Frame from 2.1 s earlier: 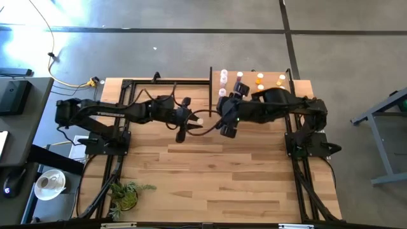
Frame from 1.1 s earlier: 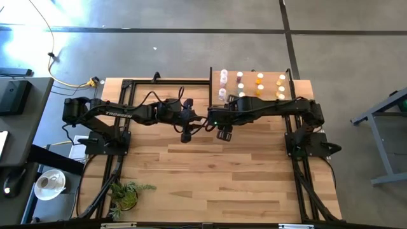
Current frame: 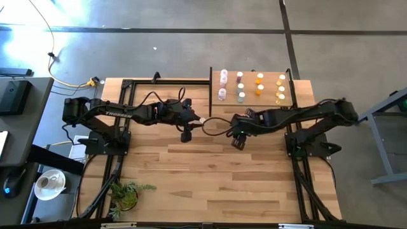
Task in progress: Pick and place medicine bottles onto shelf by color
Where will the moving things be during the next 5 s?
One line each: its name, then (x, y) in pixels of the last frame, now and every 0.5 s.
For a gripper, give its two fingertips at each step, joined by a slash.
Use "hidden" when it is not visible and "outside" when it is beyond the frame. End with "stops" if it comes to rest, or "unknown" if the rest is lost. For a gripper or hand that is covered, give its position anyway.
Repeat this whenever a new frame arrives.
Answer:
orange medicine bottle with white cap: (202, 121) (201, 124) (203, 128) (204, 128) (205, 128) (205, 128) (205, 128) (212, 120) (225, 106) (244, 102) (256, 99)
robot's left gripper: (203, 121)/(203, 125) (201, 123)/(201, 127) (204, 130)/(204, 134) (206, 127)/(206, 131) (206, 127)/(206, 131) (206, 127)/(206, 131) (206, 127)/(206, 132) (206, 122)/(206, 131) stops
robot's right gripper: (233, 134)/(236, 127) (217, 137)/(219, 129) (209, 131)/(211, 122) (205, 132)/(207, 123) (202, 132)/(203, 124) (202, 131)/(203, 126) (202, 131)/(203, 126) (206, 124)/(207, 119) (222, 108)/(224, 103) (242, 101)/(245, 98) (255, 97)/(258, 94)

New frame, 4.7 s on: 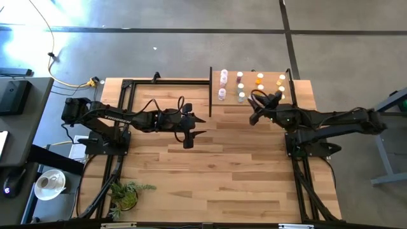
orange medicine bottle with white cap: (252, 99) (259, 98) stops
robot's left gripper: (206, 123)/(206, 131) (206, 123)/(206, 131) (205, 123)/(206, 131) (205, 123)/(206, 131) (205, 123)/(206, 131) (205, 123)/(206, 131) (205, 123)/(206, 131) (204, 121)/(204, 130) (191, 121)/(191, 129) (180, 126)/(180, 133) (172, 125)/(173, 133)
robot's right gripper: (248, 99)/(251, 96) (259, 96)/(263, 94) (258, 97)/(262, 95) (259, 95)/(263, 94) (259, 95)/(263, 94) (258, 95)/(263, 94) (257, 96)/(264, 93) (255, 94)/(261, 91) (246, 113)/(249, 107) (244, 132)/(245, 125) (249, 131)/(250, 123)

